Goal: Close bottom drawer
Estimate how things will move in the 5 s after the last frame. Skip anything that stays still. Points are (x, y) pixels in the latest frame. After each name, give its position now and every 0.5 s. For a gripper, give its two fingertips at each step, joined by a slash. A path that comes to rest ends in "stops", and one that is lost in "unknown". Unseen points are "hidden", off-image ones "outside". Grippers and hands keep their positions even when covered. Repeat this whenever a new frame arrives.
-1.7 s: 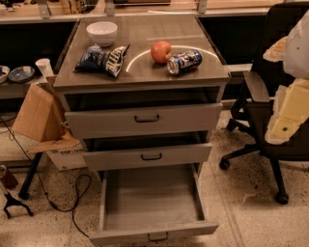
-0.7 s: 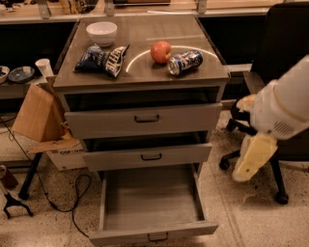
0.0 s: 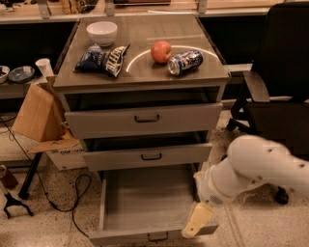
robot gripper with yellow fingers: (186, 235)/(195, 176) (182, 236)/(192, 179) (187, 240)/(196, 187) (199, 245)/(207, 202) (197, 245)/(200, 223) (188, 245)/(185, 242) (180, 245)/(178, 245) (175, 245)/(173, 245) (172, 245)/(170, 242) (170, 244)/(167, 239) (167, 242)/(168, 233)

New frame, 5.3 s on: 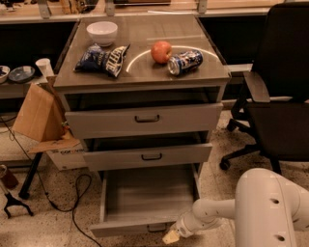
grey drawer with black handle: (151, 198) (151, 193) (151, 190) (150, 189) (150, 189) (150, 189) (150, 189) (150, 189) (150, 189) (150, 187) (150, 185)
robot gripper with yellow fingers: (165, 242)/(169, 229) (160, 239)/(172, 217) (158, 235)/(173, 210) (159, 228)/(169, 210) (163, 221)/(165, 210) (166, 216)/(164, 210) (169, 217)/(167, 210) (173, 217)/(171, 211) (179, 218)/(177, 212) (183, 213)/(181, 208) (188, 209)/(184, 204)

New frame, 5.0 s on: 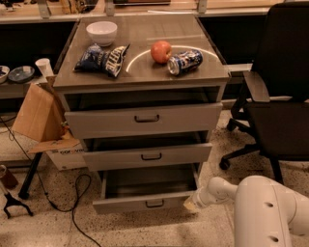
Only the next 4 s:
grey drawer with black handle: (150, 185) (149, 183) (149, 178) (149, 174) (148, 173) stops
robot gripper with yellow fingers: (188, 209)/(184, 204) (187, 205)/(183, 200) (180, 206)/(183, 190) (172, 208)/(182, 183) (168, 204)/(177, 183) (172, 199)/(173, 188) (176, 195)/(172, 191) (174, 197)/(178, 183) (173, 200)/(185, 176)

